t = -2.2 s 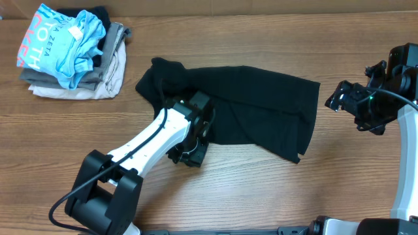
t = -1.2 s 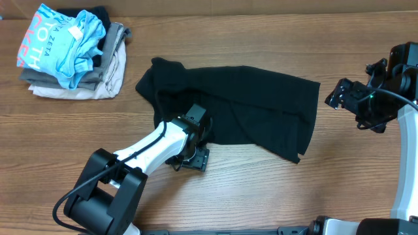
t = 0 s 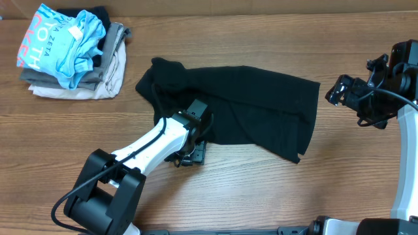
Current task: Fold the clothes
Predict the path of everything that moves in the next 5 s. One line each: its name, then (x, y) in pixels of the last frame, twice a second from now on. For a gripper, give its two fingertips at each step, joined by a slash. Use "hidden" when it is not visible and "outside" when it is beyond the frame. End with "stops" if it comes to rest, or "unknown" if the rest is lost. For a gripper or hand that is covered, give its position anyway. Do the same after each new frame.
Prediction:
black garment: (234, 105) (234, 105) (234, 105) (235, 104) (237, 102) (238, 101) (238, 101) (240, 102) (245, 107) (245, 106) (244, 104)
robot's left gripper: (176, 159)/(197, 161) (178, 162)/(194, 163) (176, 170)/(176, 170) (170, 143)/(170, 143) (166, 126)/(166, 126) (167, 107)/(167, 107) (168, 104)/(168, 104) (166, 103)/(167, 103) (163, 102)/(163, 102) (160, 101)/(160, 101) (160, 98)/(161, 98)
robot's right gripper: (326, 97)/(357, 114) (326, 97)/(357, 114) (326, 101)/(356, 118) (307, 130)/(330, 143) (291, 145)/(306, 153) (290, 145)/(301, 152) (282, 154)/(293, 162) (290, 168)/(291, 168) (302, 149)/(302, 150) (305, 137)/(305, 137) (325, 138)/(326, 139)

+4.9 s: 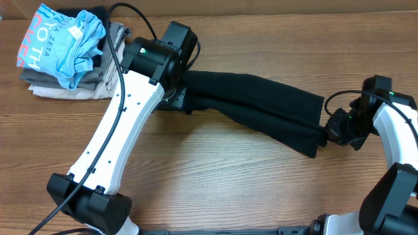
robot's right gripper: (326, 138)/(327, 138) (321, 137)/(328, 143) (309, 135)/(321, 144) (303, 144)/(318, 154) (302, 147)/(314, 156) (302, 145)/(314, 154) (296, 145)/(308, 153) (301, 150)/(305, 153) (307, 141)/(307, 141) (294, 150)/(309, 158) (298, 152)/(305, 156)

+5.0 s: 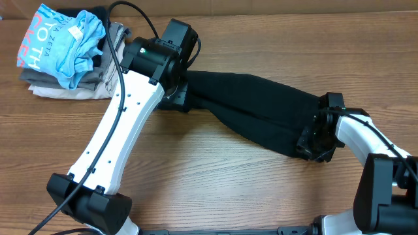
black garment: (244, 106) (244, 106) (236, 115) (229, 116) (224, 114) (223, 114) (223, 113) (222, 113) (224, 113) (241, 117) (256, 118)
robot's left gripper: (163, 94)/(163, 94) (161, 95)/(161, 95) (158, 103)/(158, 103) (169, 99)/(170, 99) (164, 82)/(164, 82) (168, 90)/(168, 90) (153, 91)/(183, 94) (123, 72)/(157, 72) (92, 73)/(128, 69) stops
robot's right gripper: (298, 152)/(305, 156) (304, 156)/(304, 156) (317, 151)/(317, 151) (315, 144)/(315, 144) (322, 141)/(322, 141) (318, 145)/(318, 145) (311, 134)/(336, 153) (304, 140)/(326, 156) (312, 144)/(312, 144) (349, 138)/(349, 139) (350, 121)/(351, 121)

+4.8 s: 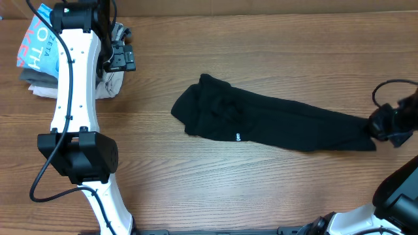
black garment: (263, 119) (246, 116) (244, 116) (243, 116) (243, 116) (244, 116) (245, 116) (249, 116) (251, 117) (239, 111) (221, 102)
robot's left gripper: (92, 74)/(128, 70) (93, 75)/(129, 70) (94, 74)/(130, 69) (120, 70)/(152, 67) (162, 90)/(185, 97) (172, 103)/(192, 110) (191, 104)/(207, 110) (201, 97)/(216, 100) (219, 101)/(220, 101) (195, 93)/(196, 93) (198, 82)/(198, 82)
robot's right gripper: (367, 130)/(367, 131) (310, 109)/(312, 111) (262, 107)/(275, 111) (256, 90)/(283, 99) (269, 92)/(297, 102) (269, 91)/(298, 101) (270, 91)/(298, 100) (270, 90)/(298, 100) (272, 90)/(296, 99) (281, 105)/(281, 105) (267, 119)/(267, 119)

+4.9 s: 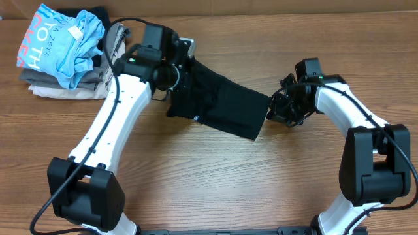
black garment: (218, 101) (231, 108) (234, 108) (232, 106) (232, 106) (232, 106) (232, 106) (235, 107) (240, 108) stops
robot's left gripper: (193, 81)/(193, 81) (220, 88)/(220, 88) (240, 98)/(247, 103) (245, 74)/(273, 91) (153, 24)/(191, 30) (138, 33)/(175, 35) (138, 33)/(175, 35) (138, 31)/(175, 33) (142, 37)/(177, 38) (149, 43)/(181, 45) (150, 45)/(182, 47)
robot's right gripper: (268, 118)/(268, 118) (274, 113)/(274, 113) (320, 86)/(320, 86) (323, 86)/(325, 89) (264, 93)/(279, 96) (238, 105)/(251, 108) (242, 107)/(245, 108) (262, 117)/(262, 117) (280, 134)/(286, 137) (276, 89)/(296, 94) (266, 96)/(285, 95)

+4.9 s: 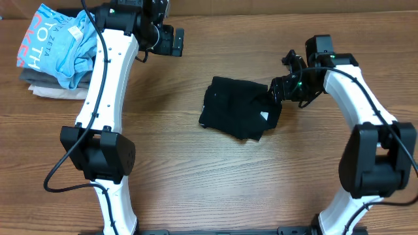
black garment: (240, 108) (245, 106) (251, 105) (255, 104) (254, 103) (250, 101) (229, 91) (210, 81) (209, 80) (205, 79) (199, 78)
robot's left gripper: (150, 45)/(182, 47) (150, 44)/(182, 47) (151, 46)/(183, 49) (215, 69)/(238, 90) (275, 97)/(288, 126) (273, 116)/(283, 144) (225, 95)/(244, 115) (221, 83)/(237, 107) (209, 84)/(224, 108) (210, 87)/(219, 103) (206, 95)/(207, 96)
robot's right gripper: (269, 97)/(288, 96) (272, 90)/(272, 90) (290, 97)/(312, 107) (314, 80)/(335, 95) (330, 84)/(350, 102) stops

